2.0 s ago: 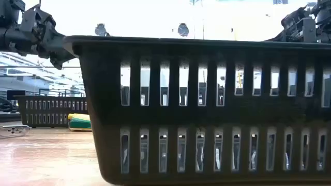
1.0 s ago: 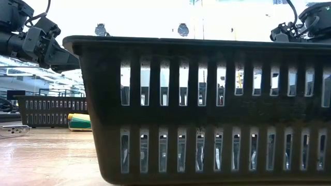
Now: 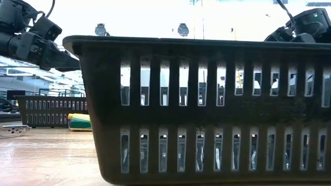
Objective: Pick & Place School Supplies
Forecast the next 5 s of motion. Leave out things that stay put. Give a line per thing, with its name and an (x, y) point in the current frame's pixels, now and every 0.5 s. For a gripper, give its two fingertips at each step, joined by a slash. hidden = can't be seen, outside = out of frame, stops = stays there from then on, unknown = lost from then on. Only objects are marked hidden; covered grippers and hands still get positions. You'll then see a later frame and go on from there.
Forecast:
robot's left gripper: (88, 68)/(83, 66) (87, 72)/(82, 70) (86, 76)/(81, 73) (86, 75)/(81, 72) (86, 75)/(81, 72) (86, 75)/(81, 72) (86, 75)/(80, 71) (85, 76)/(79, 73) stops
robot's right gripper: (250, 88)/(250, 88) (240, 79)/(232, 86) (254, 77)/(246, 81) outside/(323, 87) outside outside outside outside outside outside outside

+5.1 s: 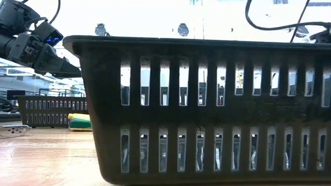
red stationery item: hidden hidden hidden hidden hidden hidden (187, 47) (189, 63) (194, 82) (197, 88) (207, 105)
robot's right gripper: outside outside outside outside outside (319, 128)/(317, 128) (201, 39)/(200, 40) (178, 64)/(178, 64) (183, 78)/(183, 77) (195, 92)/(195, 92) (203, 102)/(204, 102)

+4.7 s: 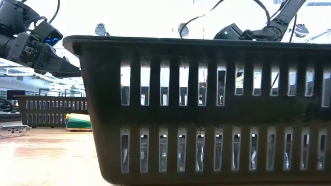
robot's right gripper: (200, 98)/(200, 98) (203, 103)/(204, 101) (199, 99)/(204, 95) (200, 93)/(201, 91) (203, 106)/(204, 104) (205, 115)/(205, 112) (200, 107)/(200, 105) (198, 106)/(198, 105) (193, 125)/(194, 122) (193, 124)/(193, 124) (188, 105)/(188, 105)

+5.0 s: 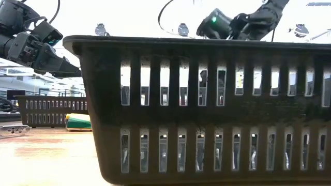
robot's left gripper: (84, 77)/(77, 73) (84, 77)/(77, 73) (84, 77)/(77, 73) (84, 77)/(77, 73) (84, 77)/(77, 73) (84, 77)/(77, 73) (84, 77)/(77, 73) (85, 76)/(78, 72) (88, 79)/(87, 75) (103, 90)/(105, 89) (116, 104)/(121, 105)
robot's right gripper: (188, 105)/(188, 105) (208, 86)/(208, 86) (218, 96)/(219, 96) (225, 101)/(225, 101) (225, 101)/(225, 101) (222, 101)/(224, 99) (209, 95)/(211, 95) (220, 92)/(217, 95) (228, 107)/(225, 106) (215, 79)/(213, 78) (218, 77)/(215, 77)

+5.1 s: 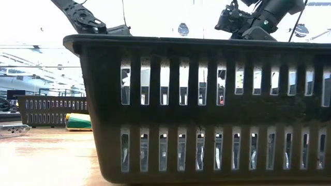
colorful crayon box: hidden hidden hidden hidden hidden hidden hidden (93, 74) (70, 88) (65, 104) (65, 113)
robot's left gripper: (115, 107)/(120, 108) (112, 116)/(118, 118) (112, 119)/(117, 122) (115, 120)/(117, 121) (113, 120)/(113, 121) (110, 101)/(111, 102) (106, 95)/(106, 96) (104, 76)/(104, 76) (87, 93)/(87, 94) (84, 107)/(83, 108) (89, 105)/(86, 107)

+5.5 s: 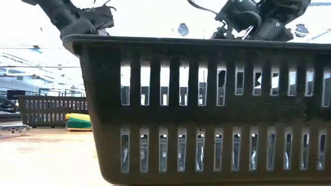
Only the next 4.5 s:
yellow stationery item: hidden hidden hidden (198, 100) (178, 74) (153, 67) hidden hidden hidden hidden
robot's left gripper: (109, 73)/(108, 73) (109, 72)/(109, 73) (107, 77)/(107, 78) (107, 77)/(106, 78) (116, 68)/(114, 68) (125, 56)/(123, 52) (120, 68)/(119, 65) (124, 64)/(122, 60) (122, 61)/(121, 60) (120, 53)/(119, 52)
robot's right gripper: (212, 106)/(206, 106) (212, 128)/(205, 125) (207, 129)/(205, 128) (197, 109)/(196, 108) (166, 67)/(165, 67) (141, 65)/(141, 66) (122, 55)/(122, 56) (124, 61)/(125, 61) stops

